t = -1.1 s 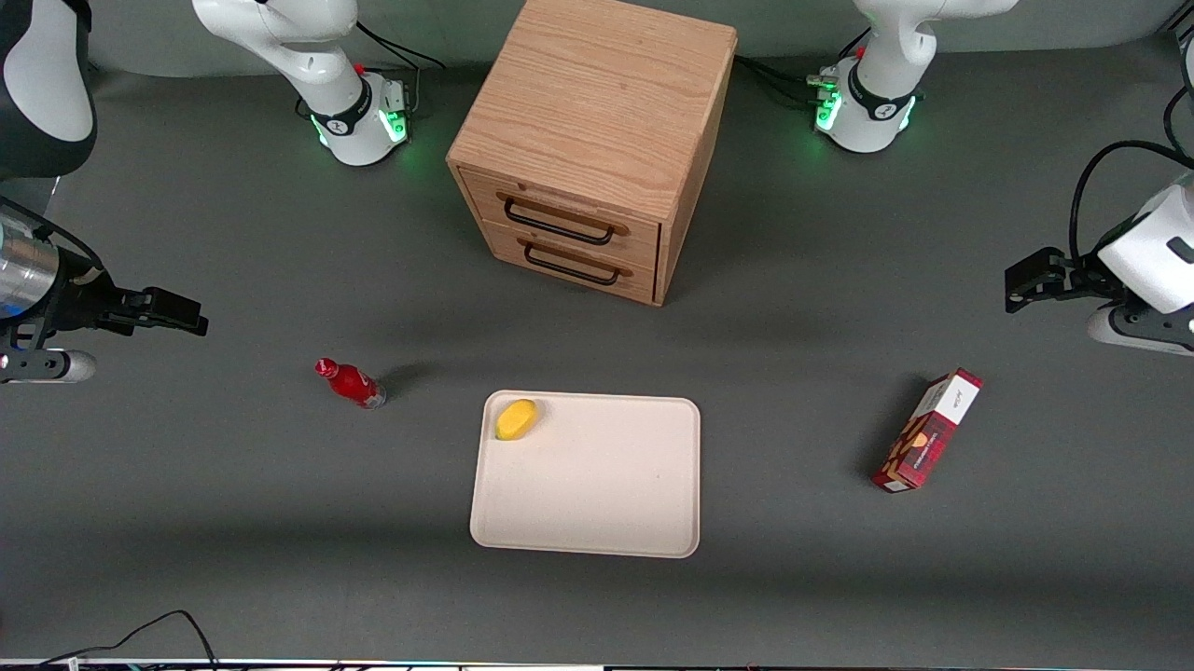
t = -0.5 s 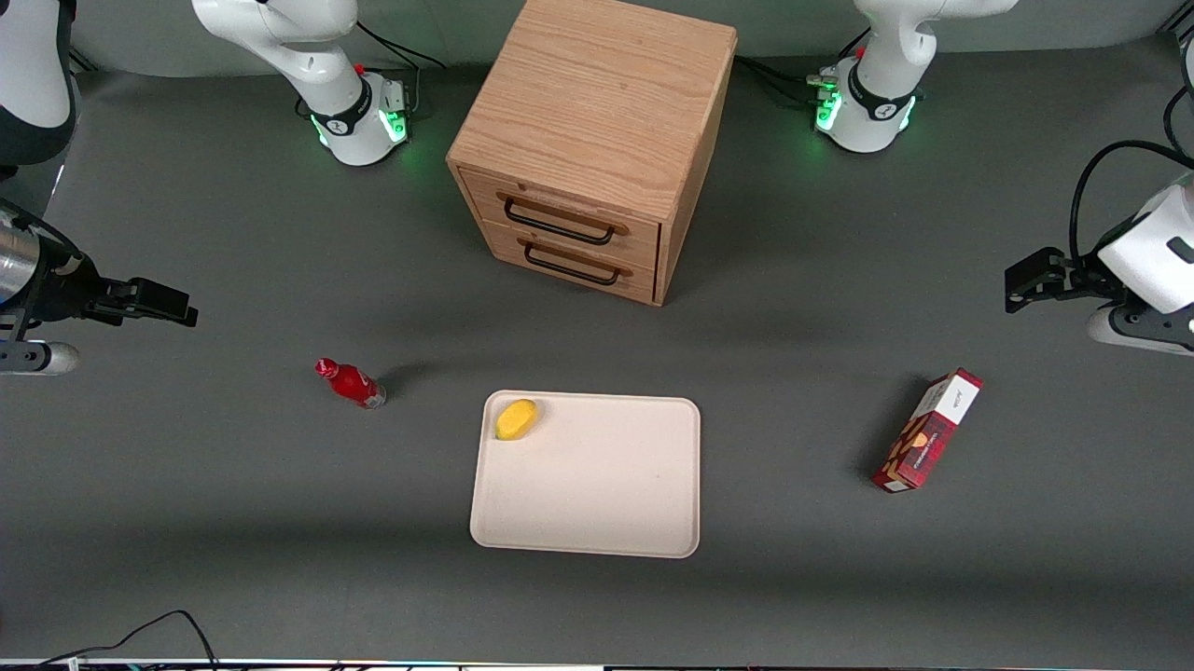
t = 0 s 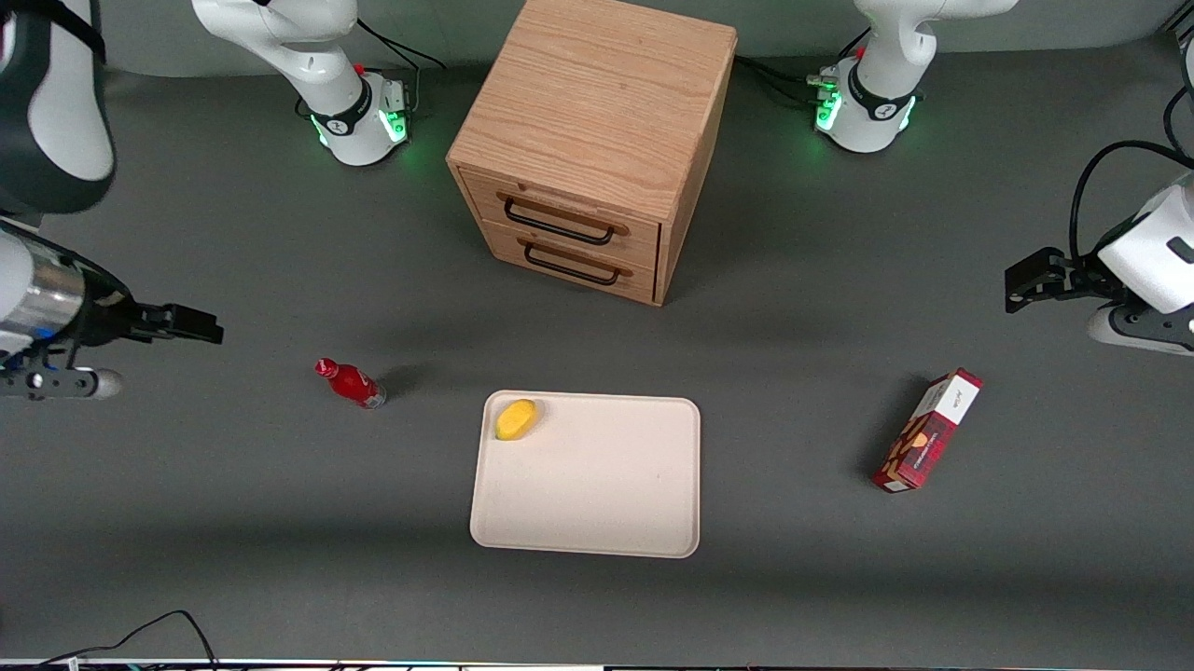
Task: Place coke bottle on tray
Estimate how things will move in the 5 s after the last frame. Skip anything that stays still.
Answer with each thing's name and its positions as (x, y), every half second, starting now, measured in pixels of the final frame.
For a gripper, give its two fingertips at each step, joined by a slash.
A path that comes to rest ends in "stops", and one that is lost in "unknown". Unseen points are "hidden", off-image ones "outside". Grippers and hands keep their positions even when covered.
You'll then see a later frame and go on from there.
red coke bottle: (351, 384) (351, 384) (351, 384) (351, 384) (351, 384) (342, 378) (278, 353) (286, 364) (355, 404) (456, 472) (486, 491)
gripper: (155, 335)/(219, 336) (234, 374)/(293, 371) (276, 380)/(329, 376) (297, 376)/(345, 371) (318, 375)/(340, 373) (319, 374)/(336, 372) (237, 341)/(258, 340) (185, 323)/(208, 322) (318, 394)/(340, 391) (430, 464)/(449, 459) (456, 481)/(475, 476)

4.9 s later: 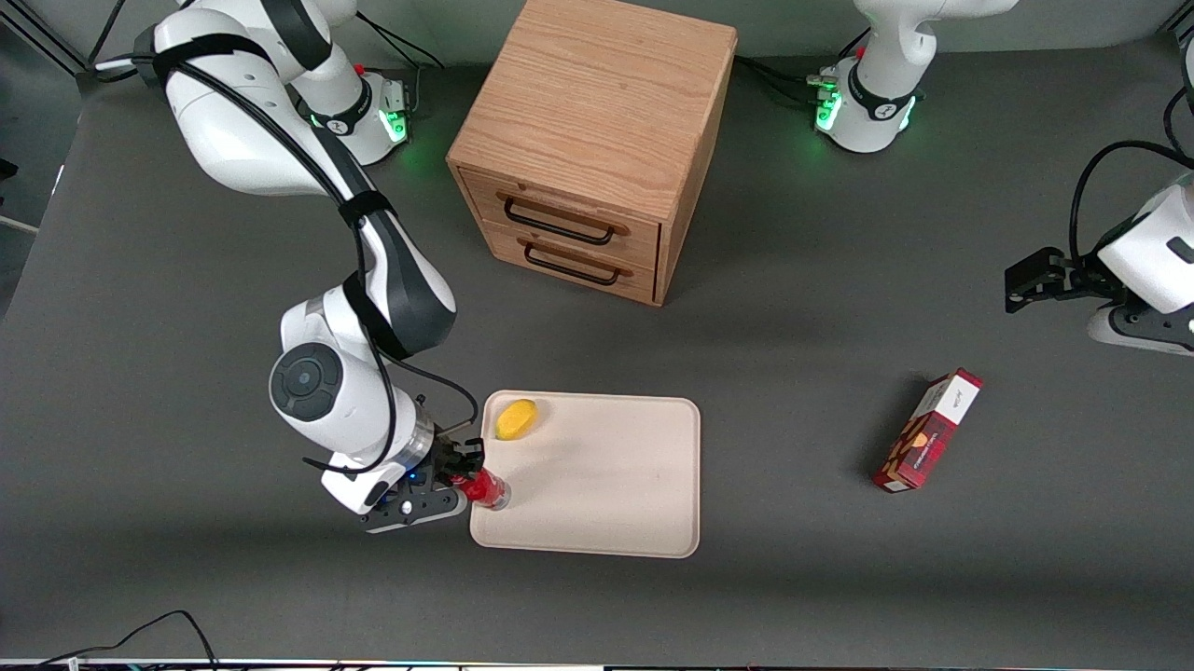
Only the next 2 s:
gripper: (453, 479)/(473, 475) (458, 483)/(477, 479) (454, 487)/(491, 479) (425, 483)/(483, 471) (298, 416)/(363, 411)

